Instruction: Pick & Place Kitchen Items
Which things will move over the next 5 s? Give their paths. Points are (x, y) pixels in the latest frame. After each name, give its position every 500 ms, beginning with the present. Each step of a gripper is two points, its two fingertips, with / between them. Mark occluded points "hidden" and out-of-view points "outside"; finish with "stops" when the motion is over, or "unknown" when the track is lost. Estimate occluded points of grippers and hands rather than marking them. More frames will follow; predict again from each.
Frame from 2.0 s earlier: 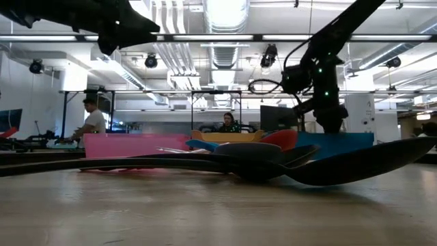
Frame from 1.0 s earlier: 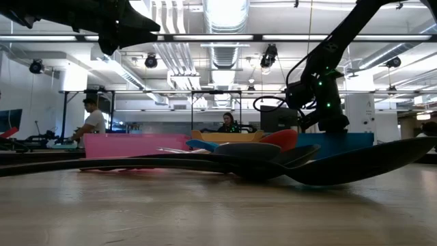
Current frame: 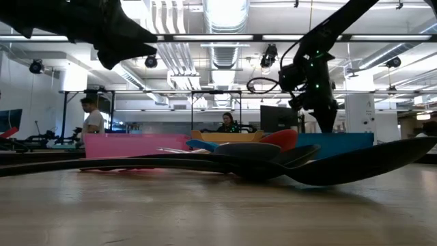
black slotted spoon: (280, 162) (280, 162) (280, 162) (280, 162) (280, 162) (280, 162) (280, 162) (280, 162) (281, 161) (279, 156) (279, 135)
robot's left gripper: (156, 50)/(157, 40) (156, 49)/(156, 39) (162, 57)/(159, 50) (166, 74)/(154, 65) (158, 116)/(142, 112) (163, 130)/(148, 128) (165, 141)/(152, 140) (166, 146)/(152, 146) (163, 174)/(149, 176) (165, 169)/(161, 170) (165, 163)/(163, 163)
robot's right gripper: (326, 136)/(328, 135) (305, 105)/(305, 105) (315, 65)/(315, 65) (327, 68)/(327, 68) (328, 76)/(328, 76) stops

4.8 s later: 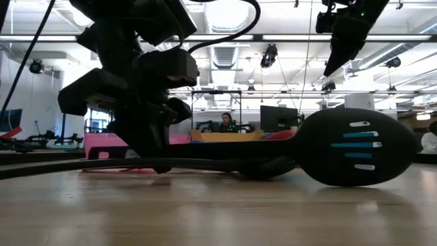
black slotted spoon: (274, 149) (287, 115) (234, 50) (192, 69) (150, 88) (126, 109) (124, 125) (119, 132) (114, 134) stops
robot's left gripper: (164, 168)/(162, 169) (168, 139)/(166, 139) (155, 69)/(153, 69) (134, 60)/(134, 61) (114, 84)/(114, 85) (104, 104)/(104, 105) (104, 119)/(104, 120) (100, 132)/(99, 134) (96, 135)/(95, 137) (103, 134)/(100, 138) (106, 123)/(104, 129)

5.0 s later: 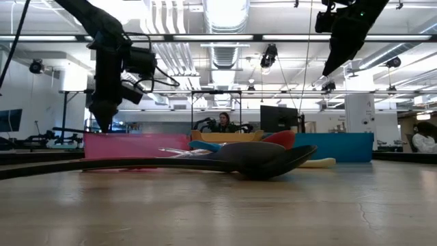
pink-handled fork: (166, 159) (166, 159) (166, 159) (166, 159) (166, 159) (166, 159) (166, 159) (166, 158) (169, 145) (191, 112) (213, 92)
robot's left gripper: (106, 123)/(104, 129) (125, 108)/(126, 111) (168, 89)/(169, 84) (188, 88)/(187, 81) (197, 130)/(202, 128) (202, 134)/(209, 135) (200, 149)/(206, 152) (204, 151)/(207, 152) (200, 148)/(202, 149) (218, 94)/(220, 95) (240, 70)/(242, 72)

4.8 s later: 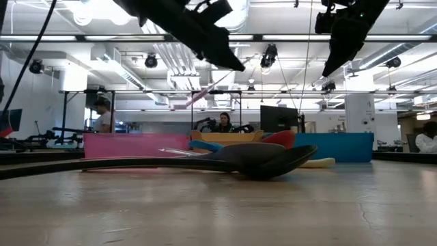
pink-handled fork: (210, 87) (217, 98) (219, 116) hidden hidden hidden hidden hidden hidden hidden hidden
robot's left gripper: (237, 69)/(239, 70) (232, 82)/(234, 83) (236, 100)/(238, 100) (236, 124)/(238, 124) (235, 139)/(237, 140) (232, 134)/(239, 137) (233, 116)/(239, 118) (227, 64)/(232, 63) (200, 41)/(201, 35) (173, 71)/(171, 72) (172, 123)/(170, 129)
robot's right gripper: (324, 76)/(324, 76) (322, 75)/(322, 75) (321, 74)/(321, 74) (321, 74)/(321, 74) (321, 74)/(321, 74) (321, 74)/(321, 74) (322, 77)/(322, 77) (321, 77)/(321, 77) (321, 77)/(321, 77) (319, 75)/(319, 75) (291, 64)/(291, 64)

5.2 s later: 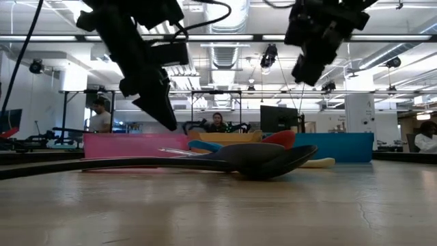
cream-handled knife: (285, 164) (285, 164) (285, 164) (285, 164) (285, 164) (285, 164) (295, 162) (312, 157) (328, 153) (328, 118) (315, 84)
robot's left gripper: (174, 122)/(173, 127) (180, 74)/(185, 74) (161, 60)/(165, 56) (157, 61)/(161, 57) stops
robot's right gripper: (297, 79)/(297, 79) (326, 117)/(326, 117) (324, 120)/(322, 124) (320, 153)/(317, 157) (325, 160)/(322, 163) (311, 128)/(309, 130) (319, 156)/(315, 156) (323, 169)/(321, 169) (379, 156)/(376, 156) (376, 121)/(373, 122) (343, 85)/(343, 85)

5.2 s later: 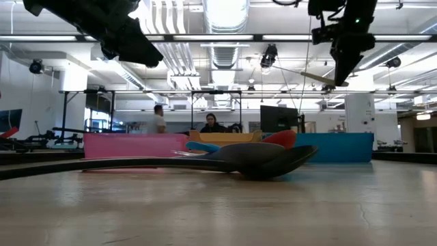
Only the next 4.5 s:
cream-handled knife: (310, 76) (306, 100) hidden hidden hidden hidden hidden hidden hidden hidden
robot's left gripper: (157, 62)/(161, 57) (157, 62)/(161, 57) (157, 62)/(161, 57) (156, 63)/(161, 58) (156, 63)/(161, 58) (156, 66)/(161, 61) (158, 78)/(164, 75) (159, 80)/(164, 73) (159, 80)/(164, 69) (167, 70)/(165, 57)
robot's right gripper: (338, 85)/(338, 85) (335, 105)/(335, 104) (338, 129)/(338, 129) (342, 146)/(342, 146) (351, 154)/(351, 153) (344, 146)/(345, 145) (308, 107)/(310, 109) (278, 50)/(278, 51) (284, 29)/(284, 29) (284, 28)/(284, 28)

